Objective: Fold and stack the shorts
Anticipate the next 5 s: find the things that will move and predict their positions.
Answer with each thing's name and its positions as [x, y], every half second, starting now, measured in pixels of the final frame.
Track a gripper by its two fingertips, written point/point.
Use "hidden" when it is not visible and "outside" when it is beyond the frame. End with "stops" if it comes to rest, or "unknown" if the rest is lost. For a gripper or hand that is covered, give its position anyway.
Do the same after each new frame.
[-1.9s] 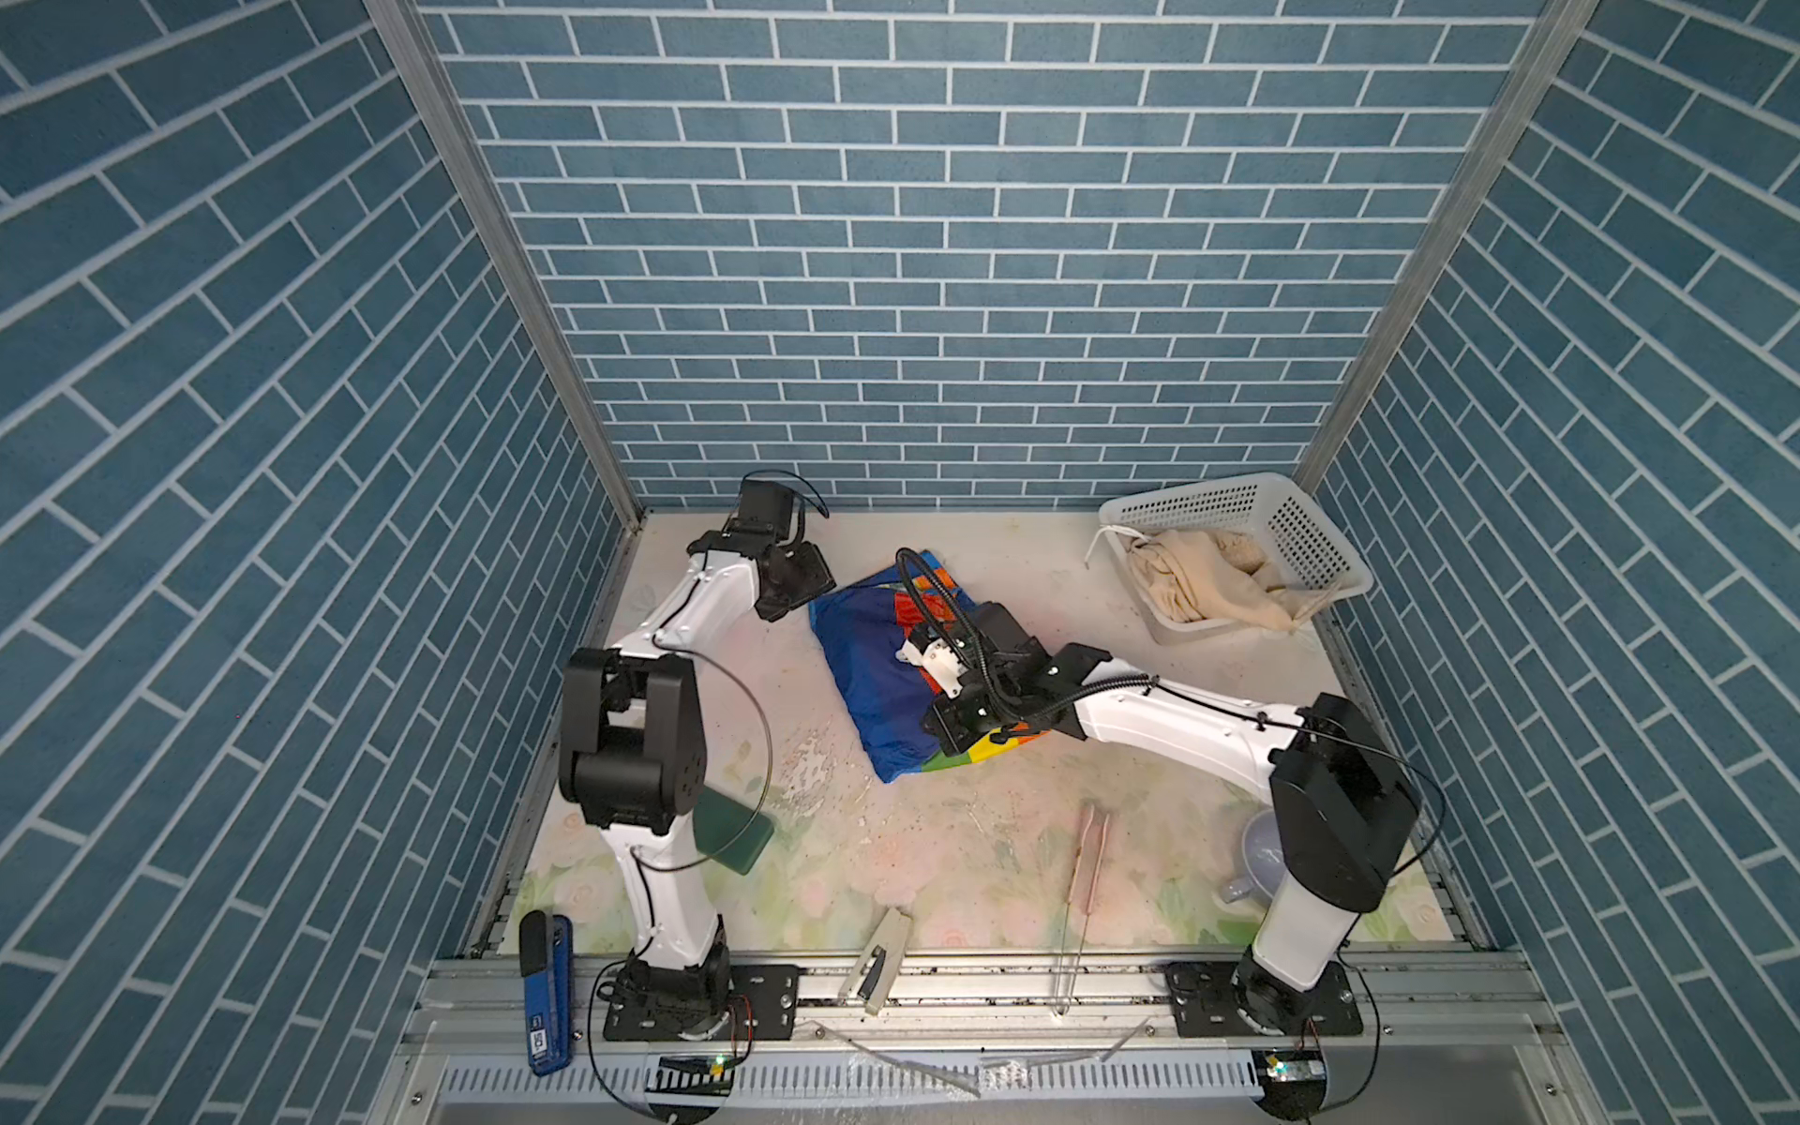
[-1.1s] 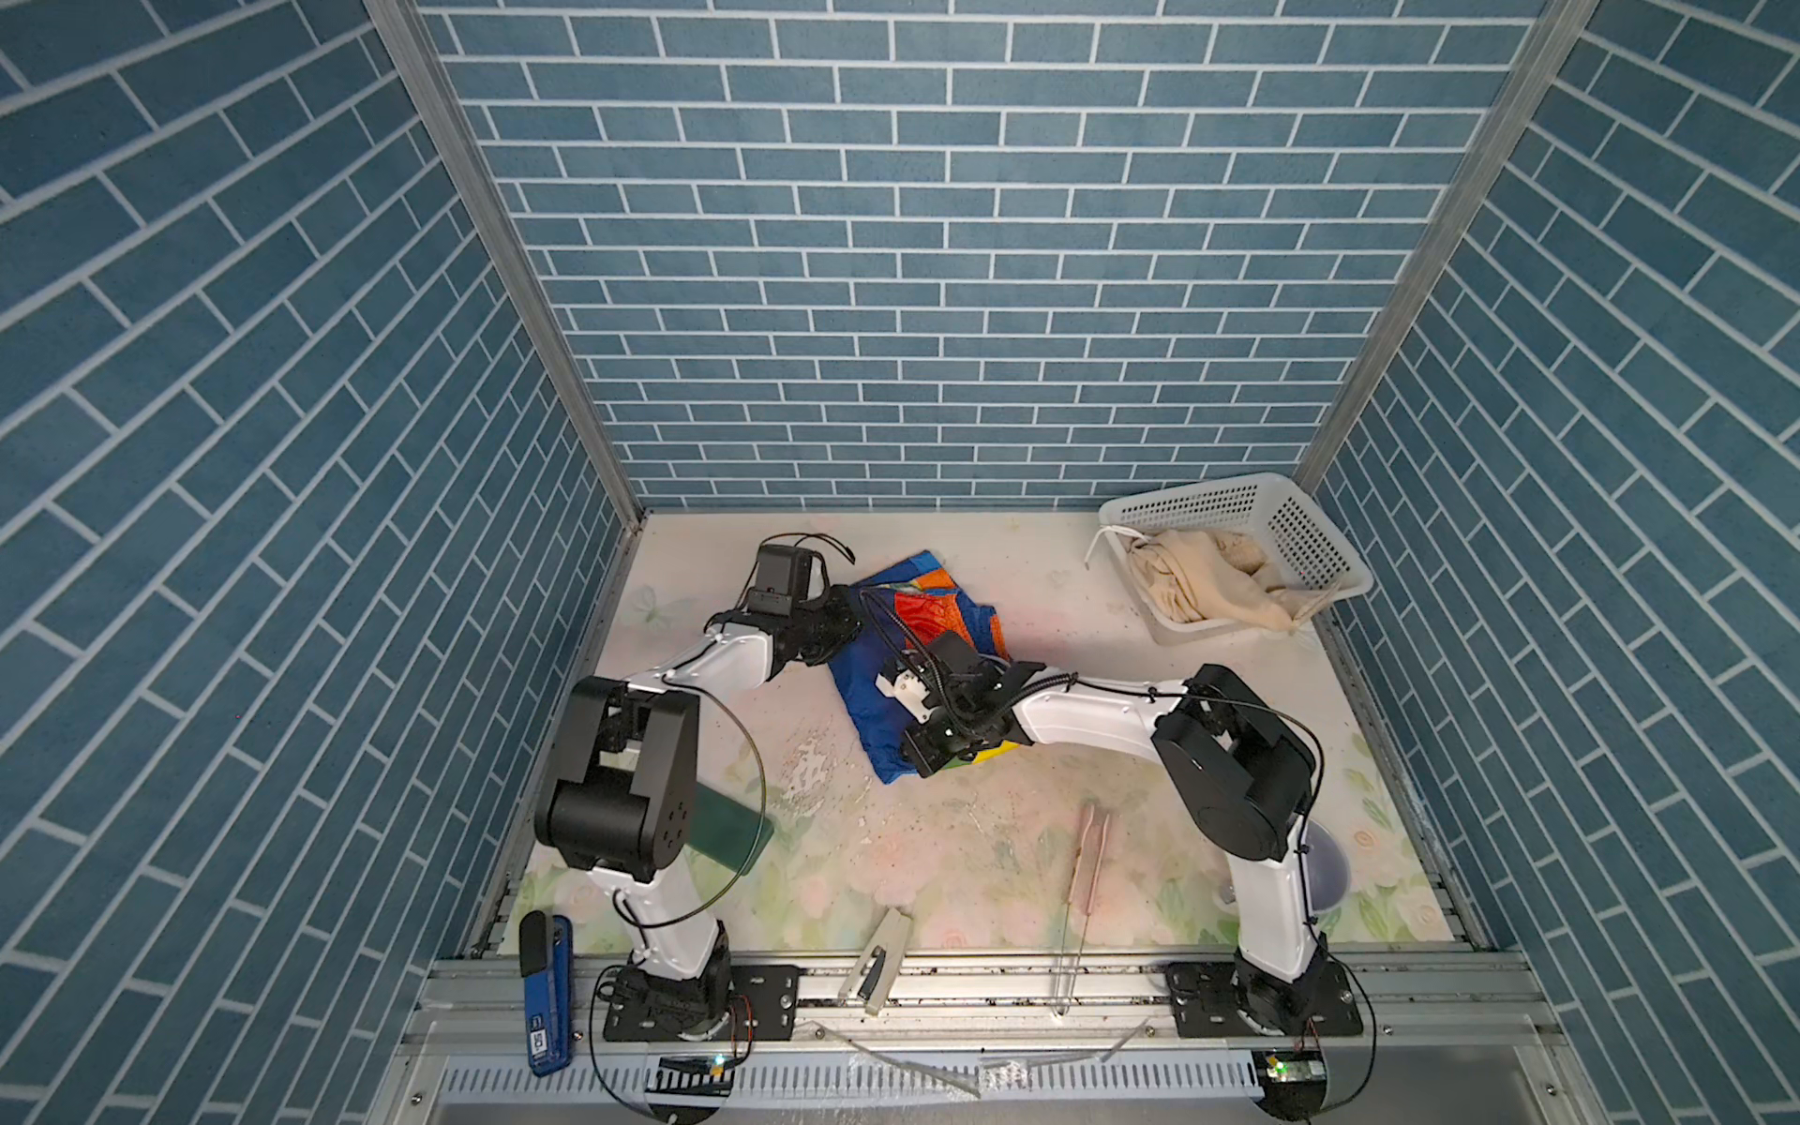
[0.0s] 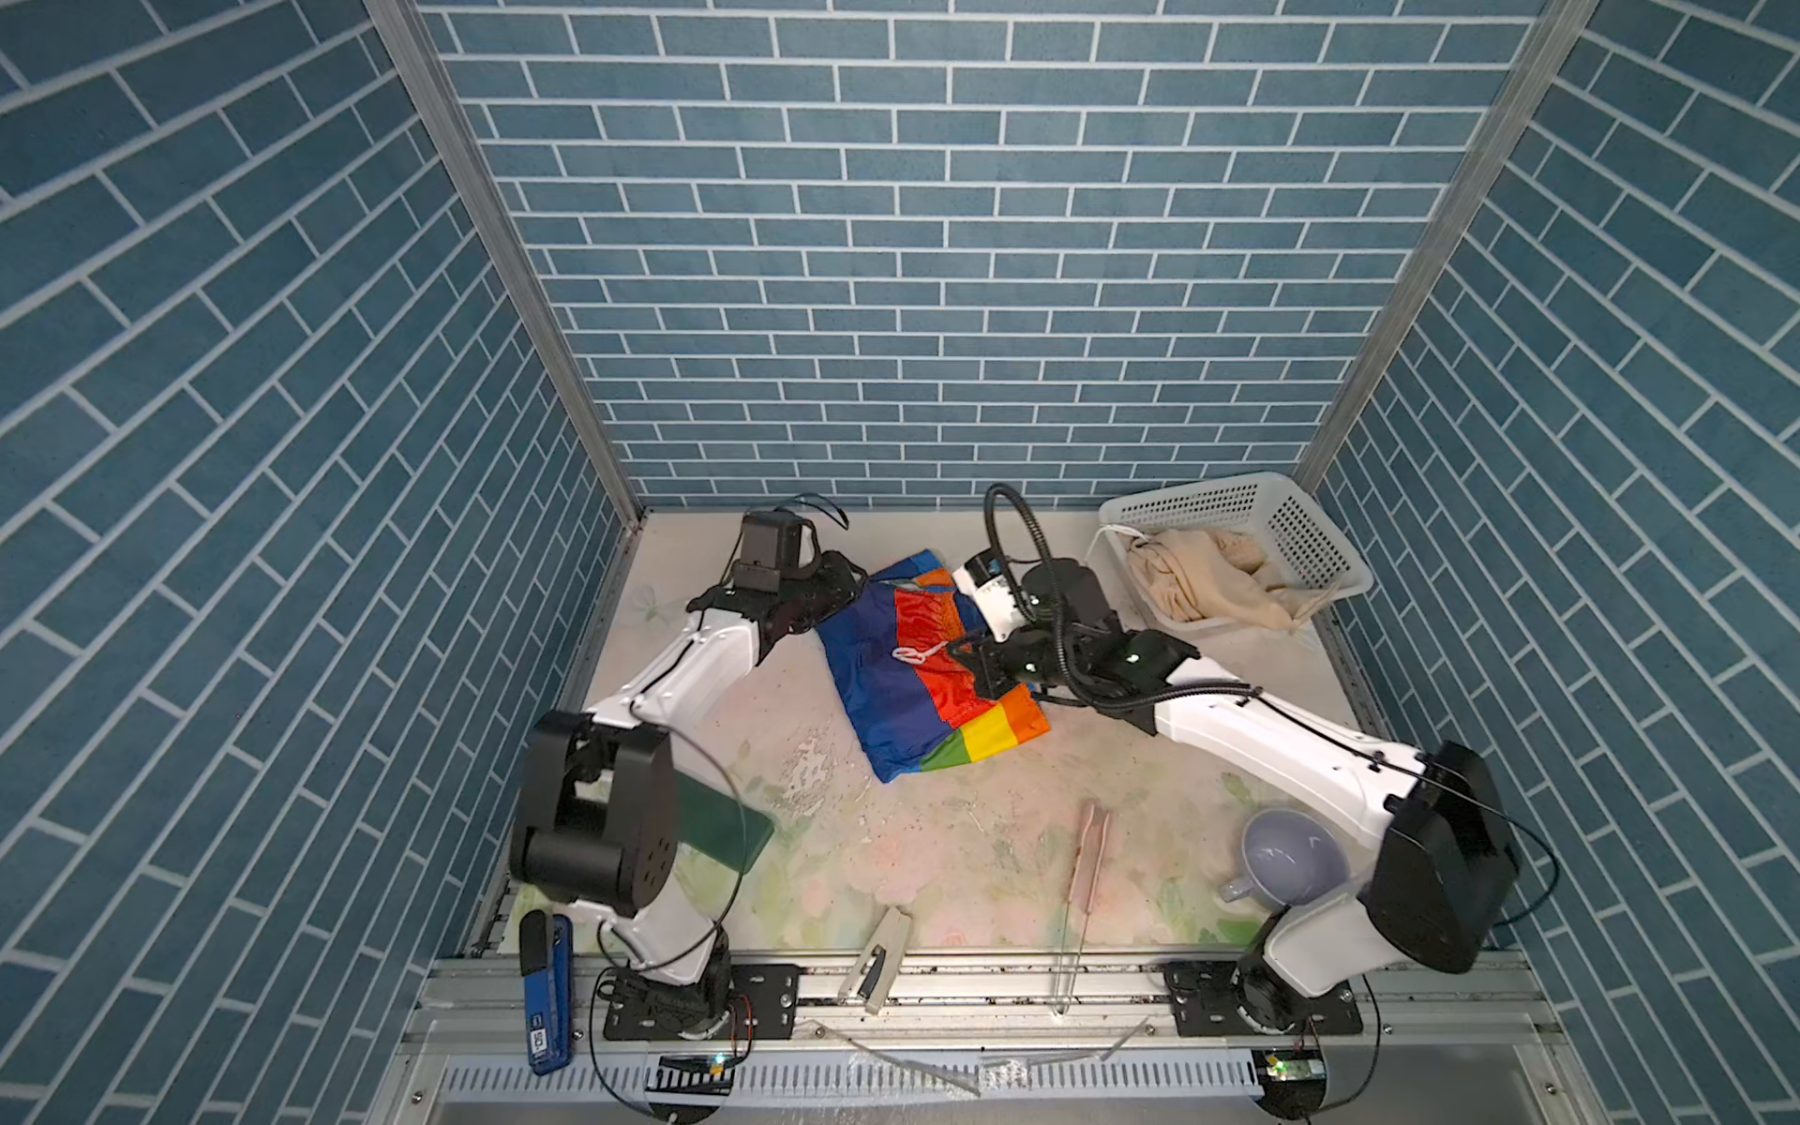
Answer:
rainbow-striped shorts: [922, 667] [922, 667] [890, 641] [828, 618] [756, 614] [718, 615] [703, 616] stops
beige drawstring shorts: [1215, 579] [1215, 579] [1215, 579] [1215, 579] [1215, 579] [1215, 579] [1215, 579] [1215, 579] [1215, 579] [1208, 555] [1040, 429]
robot's left gripper: [846, 592]/[867, 578] [840, 699]/[871, 676] [859, 668]/[860, 667] [765, 599]/[766, 598] [675, 610]/[678, 610] [626, 604]/[657, 603] [590, 550]/[634, 541] [793, 553]/[843, 544] [850, 660]/[892, 655] [822, 655]/[868, 652] [805, 656]/[854, 647]
robot's right gripper: [949, 650]/[949, 650] [1023, 650]/[1023, 650] [1033, 647]/[1033, 647] [1037, 656]/[1037, 656] [1041, 668]/[1041, 668] [1031, 663]/[1031, 663] [1038, 655]/[1041, 655] [1146, 591]/[1206, 594] [1165, 558]/[1219, 565] [1188, 532]/[1189, 532] [1098, 350]/[1100, 350]

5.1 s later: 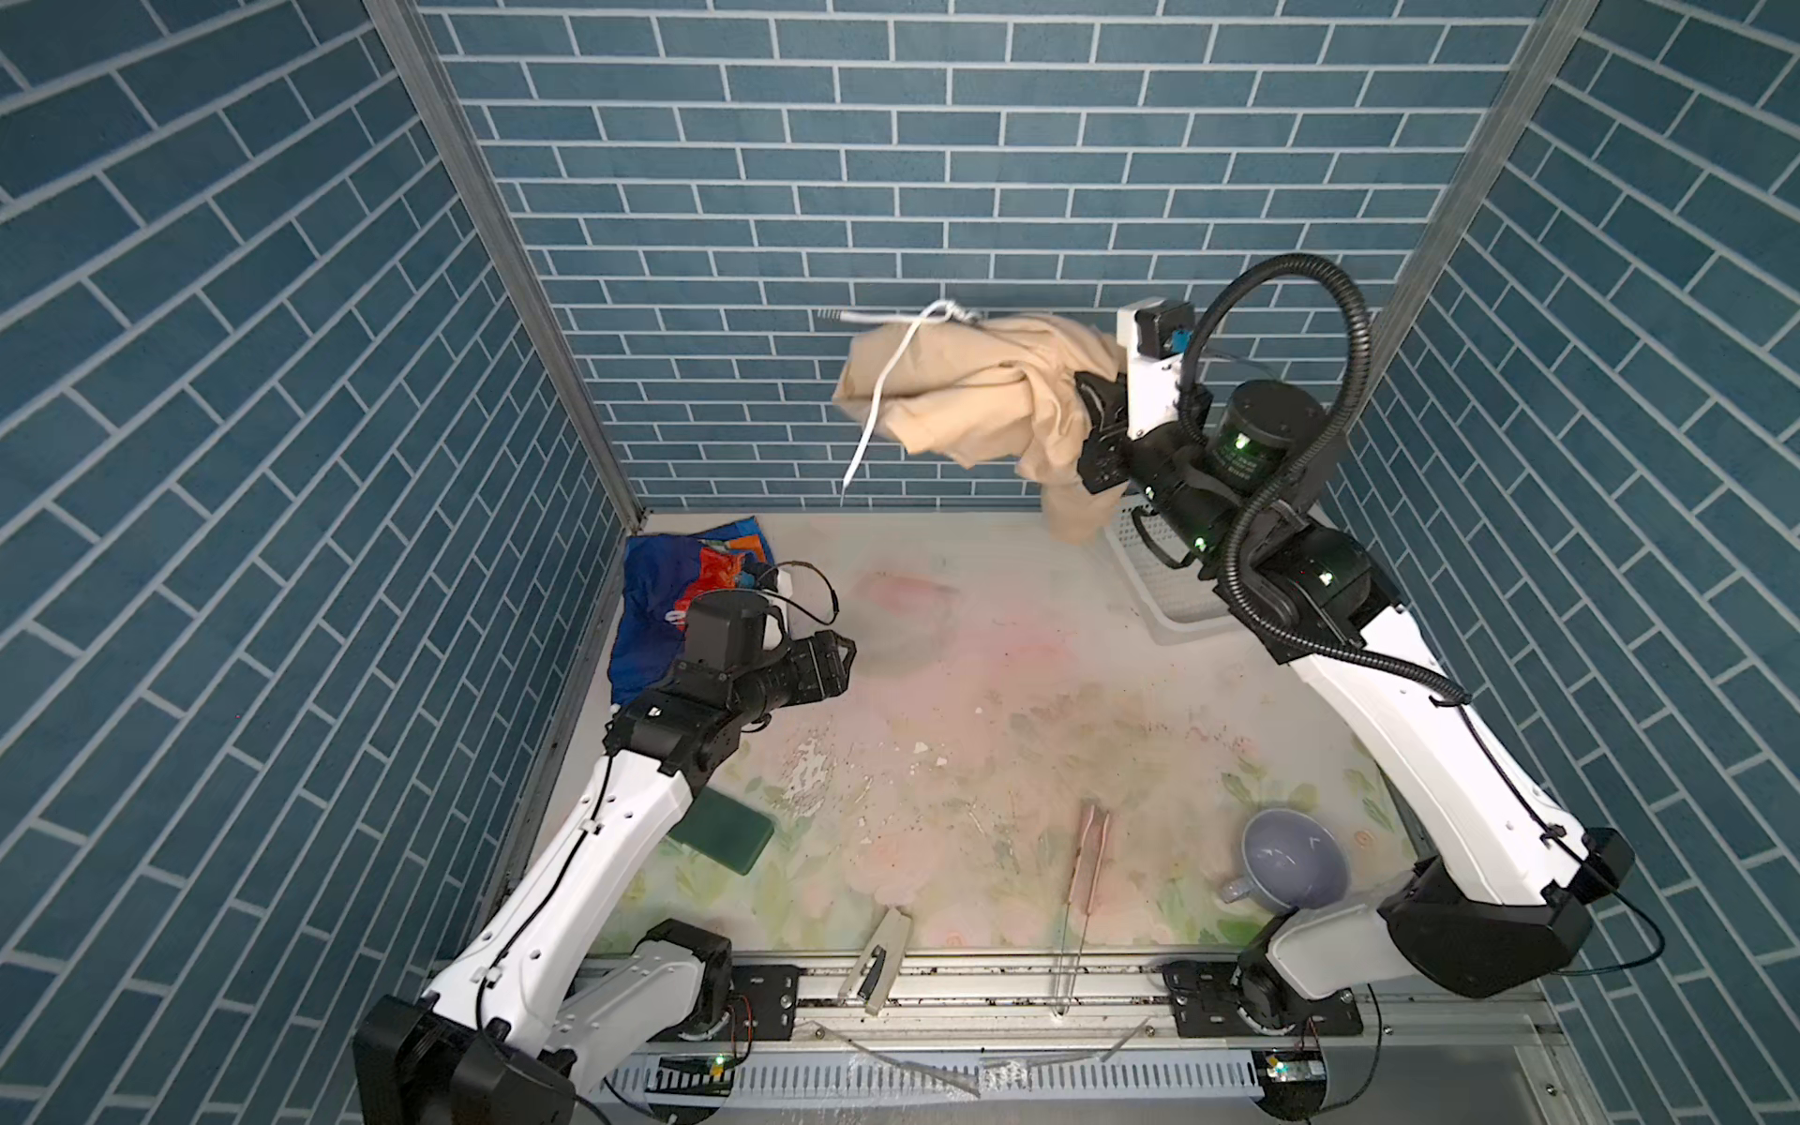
beige drawstring shorts: [998, 399] [993, 638] [1014, 679] [1016, 679] [1001, 673] [957, 654] [975, 627] [1009, 665] [1015, 698] stops
robot's left gripper: [804, 656]/[854, 647] [806, 654]/[854, 640] [846, 676]/[893, 661] [933, 671]/[974, 664] [970, 634]/[970, 634] [935, 572]/[935, 572] [994, 474]/[994, 474] [937, 705]/[945, 702] [932, 685]/[943, 678] [894, 669]/[924, 656] [883, 627]/[923, 614]
robot's right gripper: [1080, 373]/[1081, 373] [994, 577]/[1018, 570] [1014, 608]/[1056, 598] [1017, 644]/[1056, 639] [1023, 649]/[1023, 649] [1115, 574]/[1115, 574] [1075, 609]/[1096, 609] [1096, 594]/[1125, 595] [1026, 617]/[1078, 617] [987, 631]/[1006, 636] [954, 633]/[980, 634]

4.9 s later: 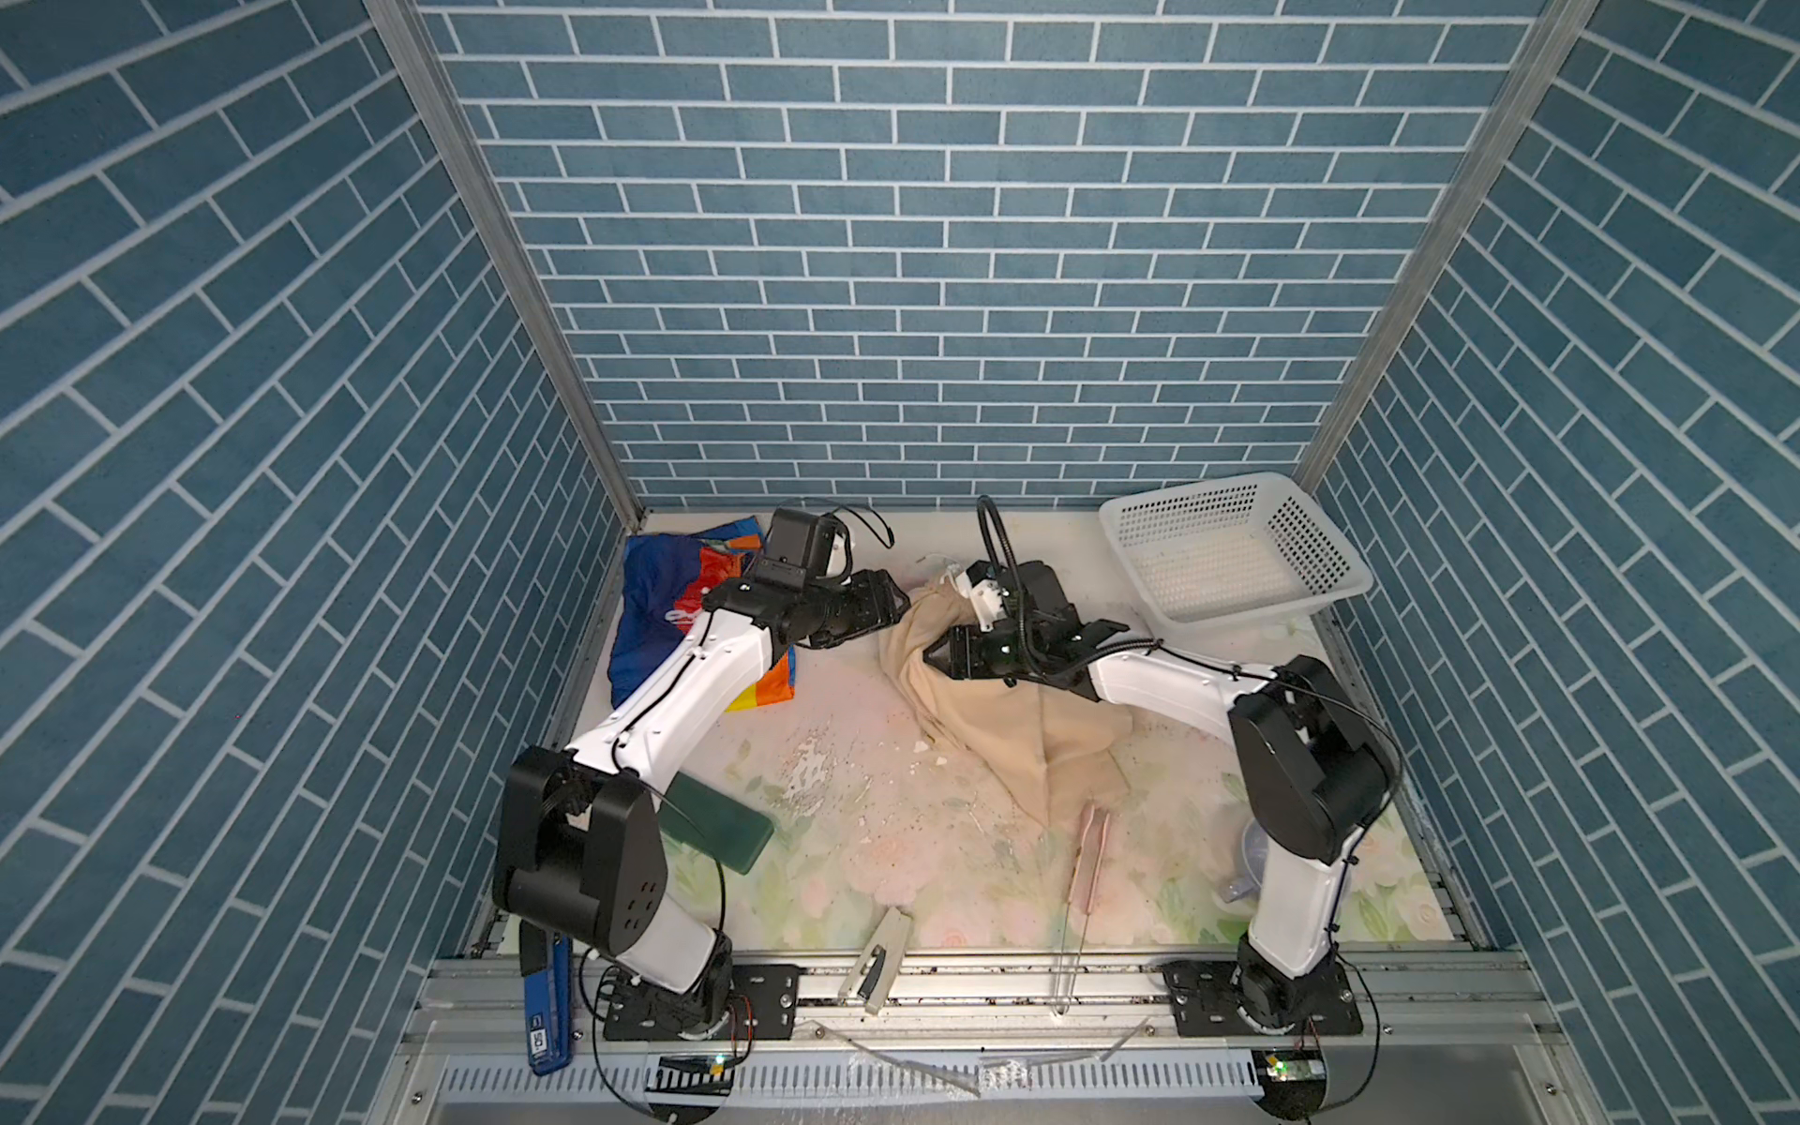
beige drawstring shorts: [1004, 697] [1004, 697] [1010, 703] [1010, 703] [1000, 712] [985, 726] [976, 734] [976, 734] [971, 727] [964, 718] [957, 703]
robot's left gripper: [871, 619]/[910, 604] [967, 608]/[1017, 610] [991, 658]/[1034, 672] [1013, 667]/[1014, 667] [953, 569]/[953, 569] [847, 666]/[847, 666] [827, 623]/[872, 613] [938, 625]/[990, 640] [963, 640]/[964, 640] [898, 551]/[899, 551] [870, 574]/[872, 574]
robot's right gripper: [926, 654]/[950, 654] [1064, 615]/[1095, 619] [1102, 612]/[1137, 619] [1107, 619]/[1143, 627] [1105, 622]/[1140, 629] [1067, 635]/[1105, 642] [1012, 633]/[1055, 636] [1041, 620]/[1085, 625] [1048, 628]/[1067, 630] [978, 745]/[992, 731] [987, 862]/[1007, 824]

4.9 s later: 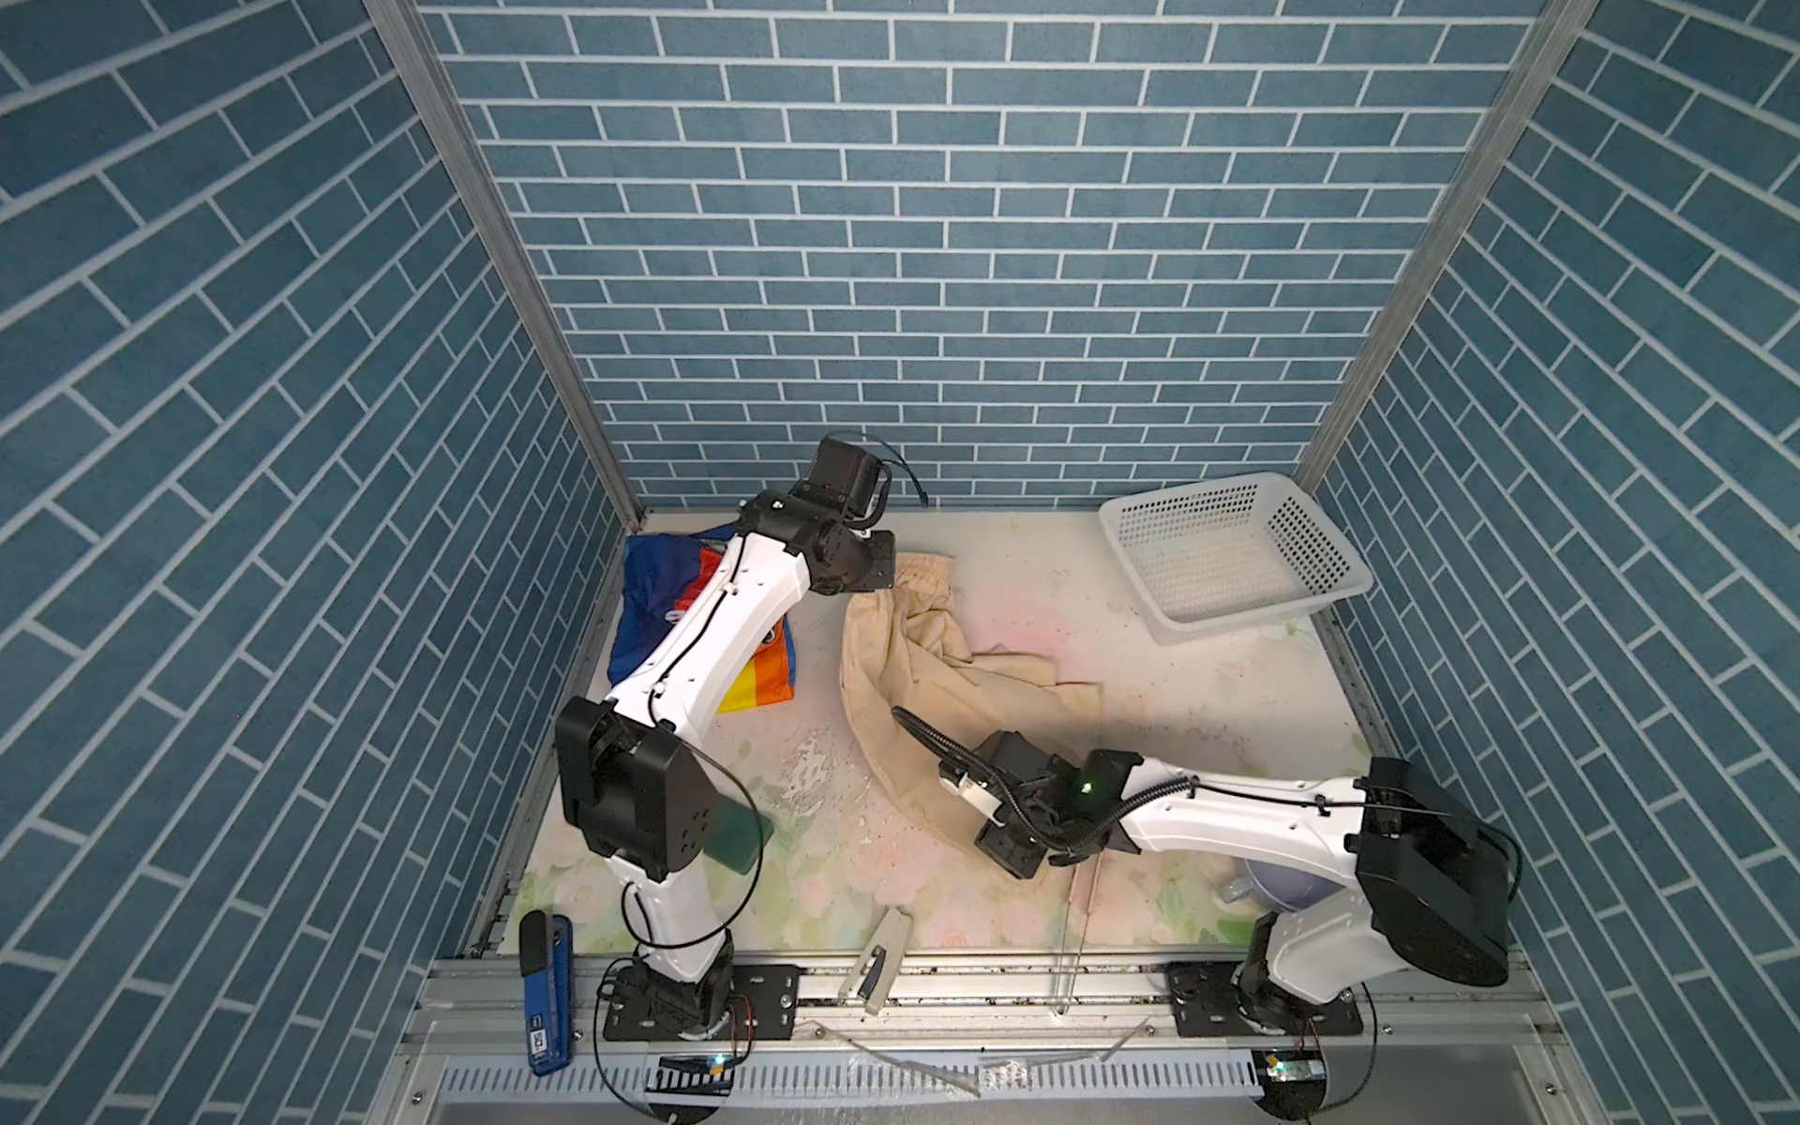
beige drawstring shorts: [959, 712] [948, 670] [937, 629] [931, 584] [986, 550] [1029, 594] [993, 652] [965, 681] stops
robot's left gripper: [870, 573]/[872, 573] [871, 579]/[872, 579] [858, 559]/[860, 559] [803, 435]/[805, 435] [744, 414]/[746, 413] [798, 451]/[800, 450] [796, 568]/[798, 567] [819, 562]/[820, 561] [783, 520]/[818, 493] [759, 603]/[789, 583] [768, 720]/[804, 696]
robot's right gripper: [985, 851]/[1005, 816] [988, 854]/[999, 834] [1027, 752]/[1027, 752] [1156, 518]/[1156, 518] [1389, 396]/[1389, 396] [1362, 318]/[1362, 318] [1123, 479]/[1123, 479] [1080, 507]/[1080, 507] [1051, 468]/[1077, 467] [1079, 514]/[1087, 513] [1097, 693]/[1137, 692]

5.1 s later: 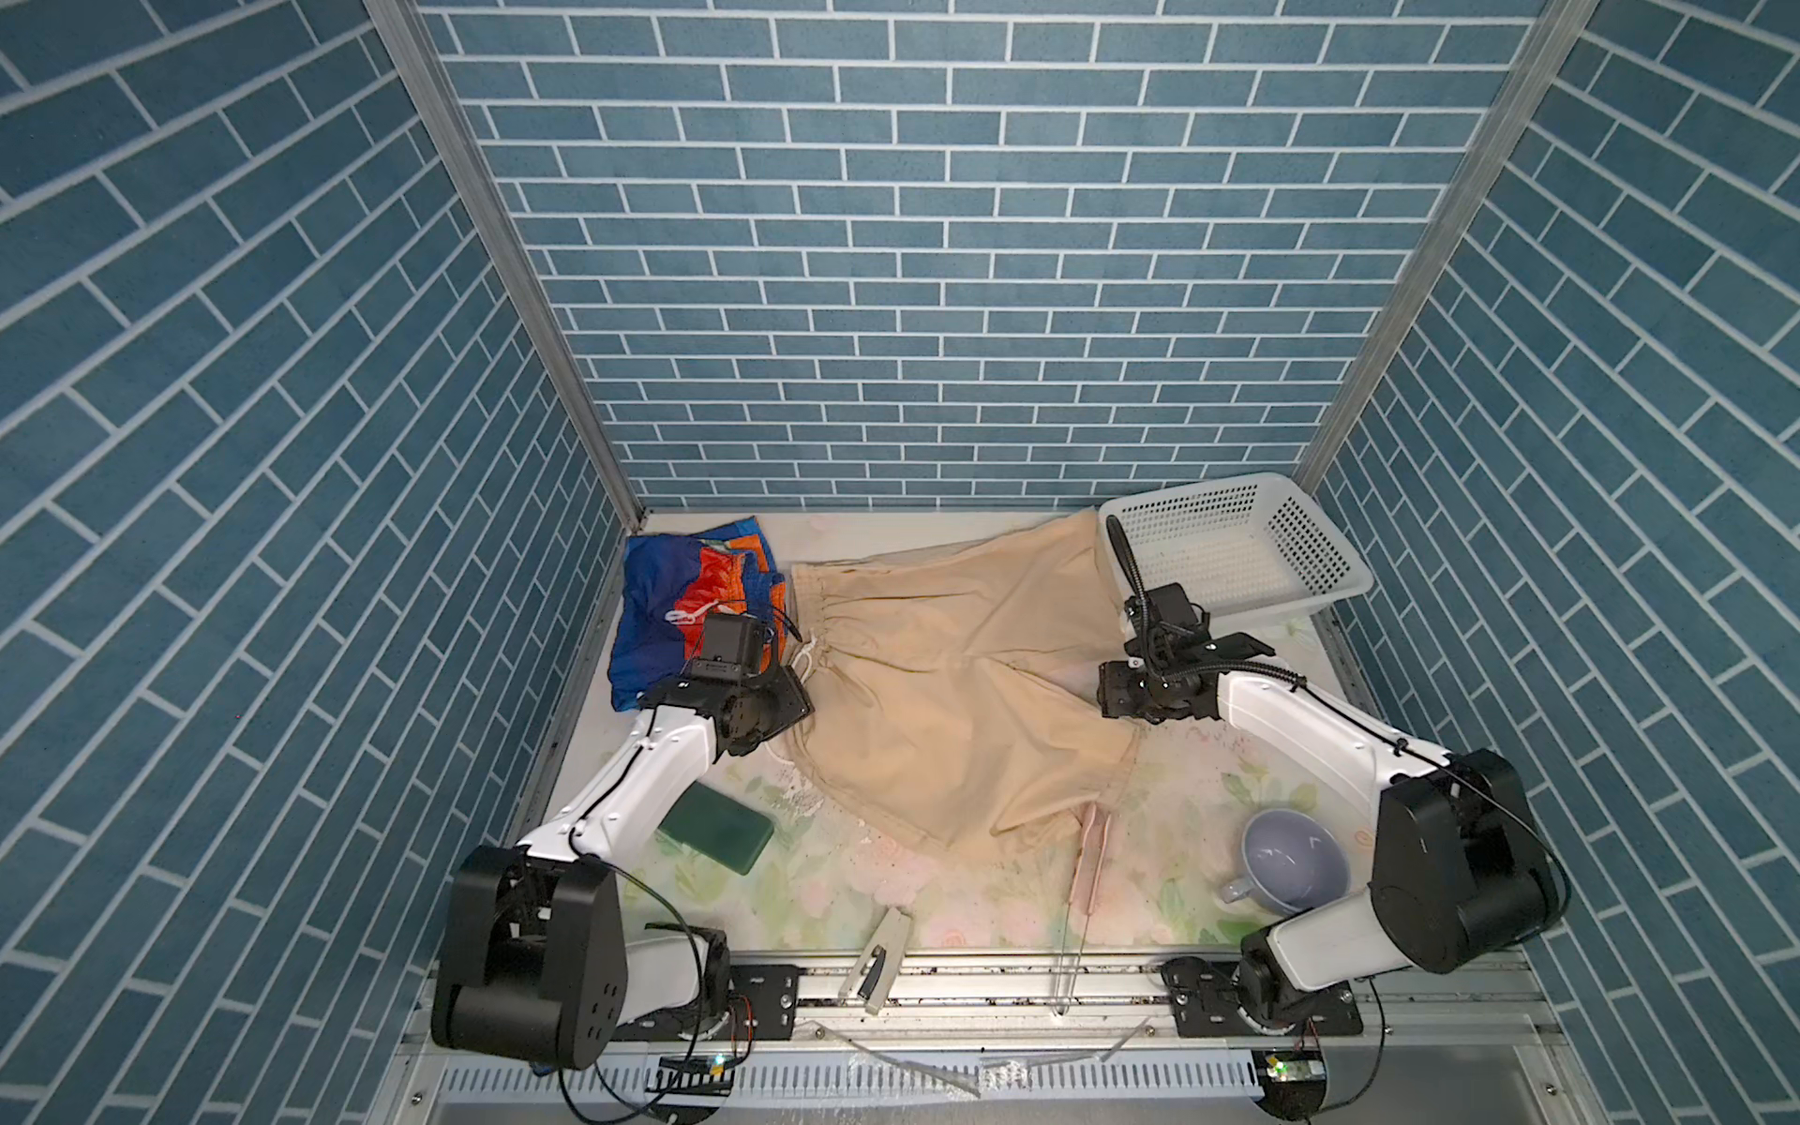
beige drawstring shorts: [959, 686] [957, 688] [961, 665] [967, 650] [967, 650] [967, 650] [967, 650] [973, 641] [982, 640] stops
robot's left gripper: [770, 723]/[807, 700] [776, 748]/[812, 725] [792, 723]/[820, 705] [797, 710]/[823, 694] [791, 714]/[821, 695] [780, 716]/[815, 694] [782, 718]/[817, 698] [805, 708]/[807, 707] [808, 721]/[809, 720] [807, 737]/[808, 736] [824, 733]/[825, 732]
robot's right gripper: [1099, 698]/[1138, 699] [1092, 725]/[1096, 726] [1099, 623]/[1099, 623] [1096, 622]/[1125, 622] [1105, 735]/[1151, 730] [1088, 752]/[1124, 760] [1108, 758]/[1108, 758] [1129, 752]/[1129, 752] [1160, 717]/[1160, 717] [1199, 709]/[1199, 709] [1182, 654]/[1182, 654]

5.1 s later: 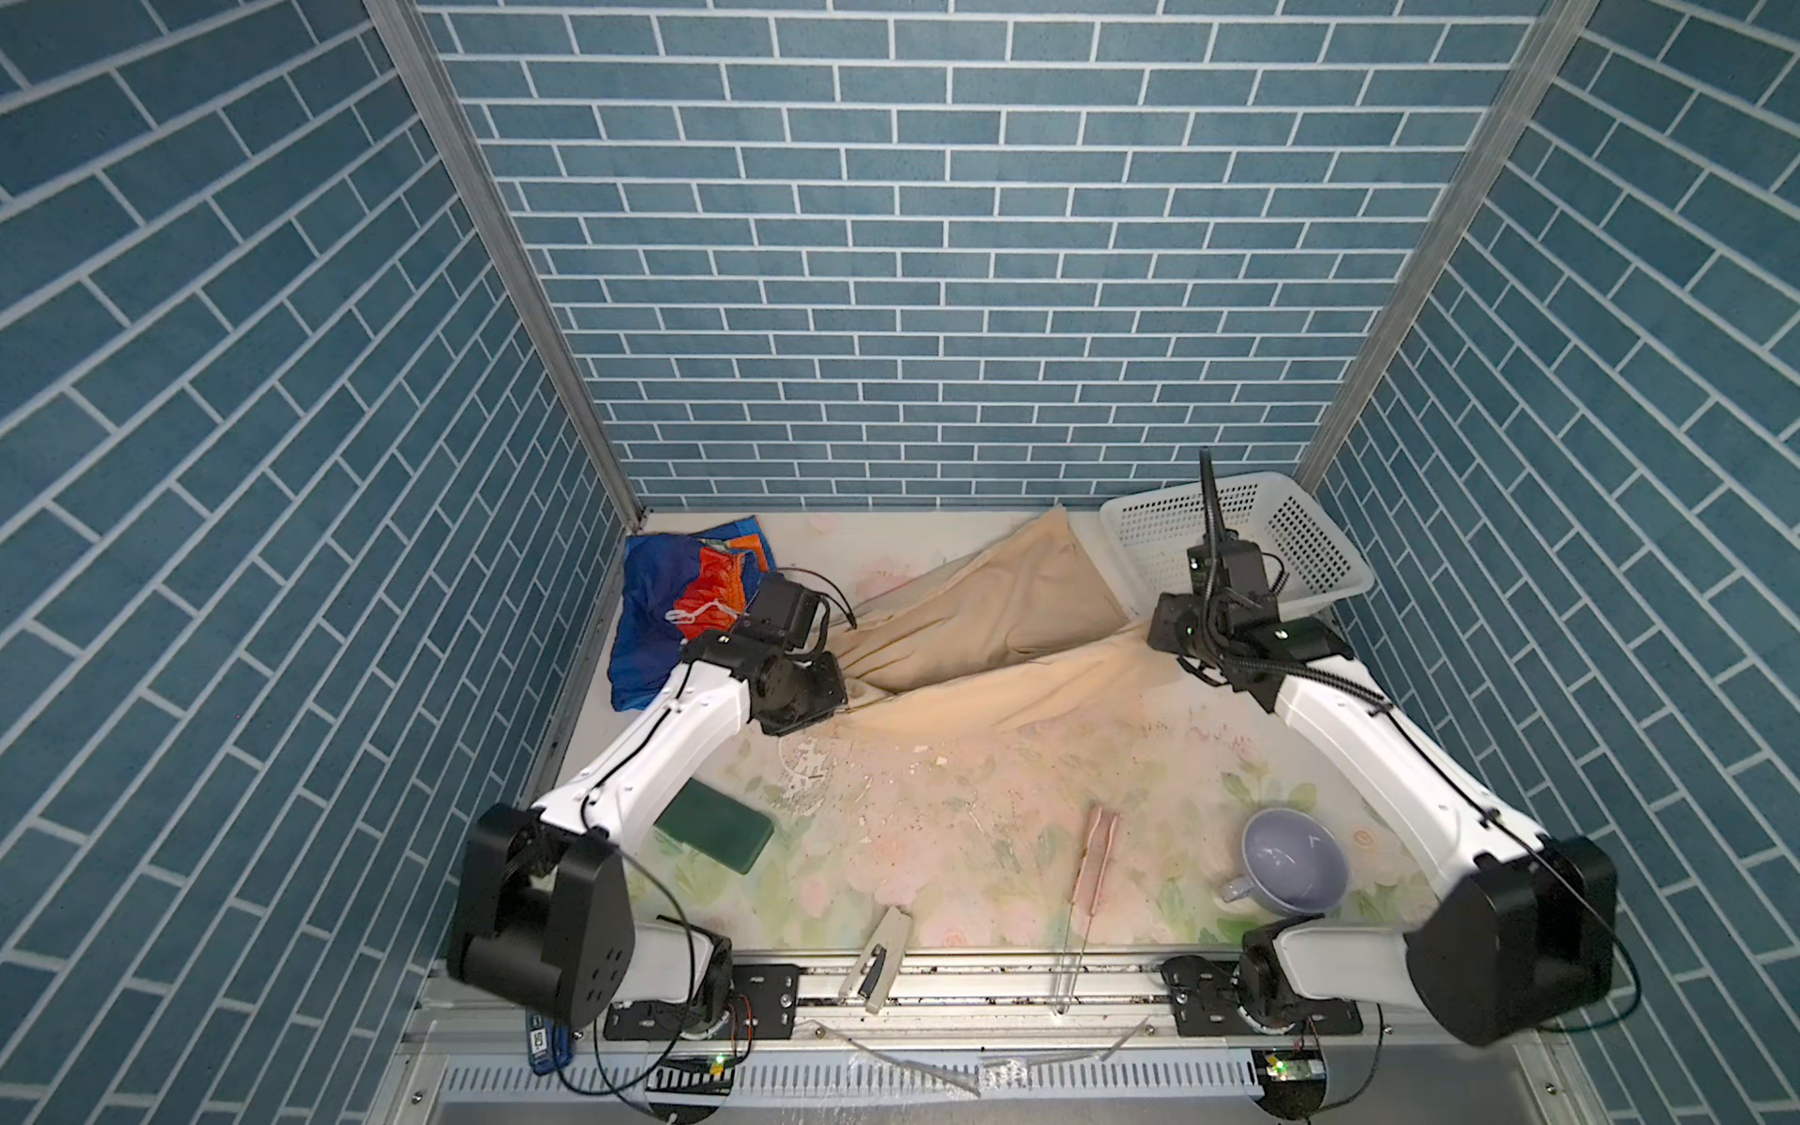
robot's left gripper: [831, 708]/[832, 707] [842, 690]/[847, 688] [852, 616]/[878, 608] [941, 611]/[941, 611] [938, 596]/[938, 596] [881, 563]/[881, 563] [831, 583]/[859, 583] [811, 659]/[858, 652] [849, 665]/[852, 664] [821, 654]/[822, 654] [806, 629]/[807, 628]
robot's right gripper: [1174, 619]/[1174, 619] [1126, 597]/[1126, 597] [1125, 642]/[1125, 642] [1123, 631]/[1123, 631] [1121, 635]/[1121, 635] [1118, 647]/[1118, 647] [1122, 641]/[1122, 641] [1131, 625]/[1131, 625] [1133, 627]/[1133, 627] [1137, 576]/[1137, 576] [1095, 506]/[1095, 506]

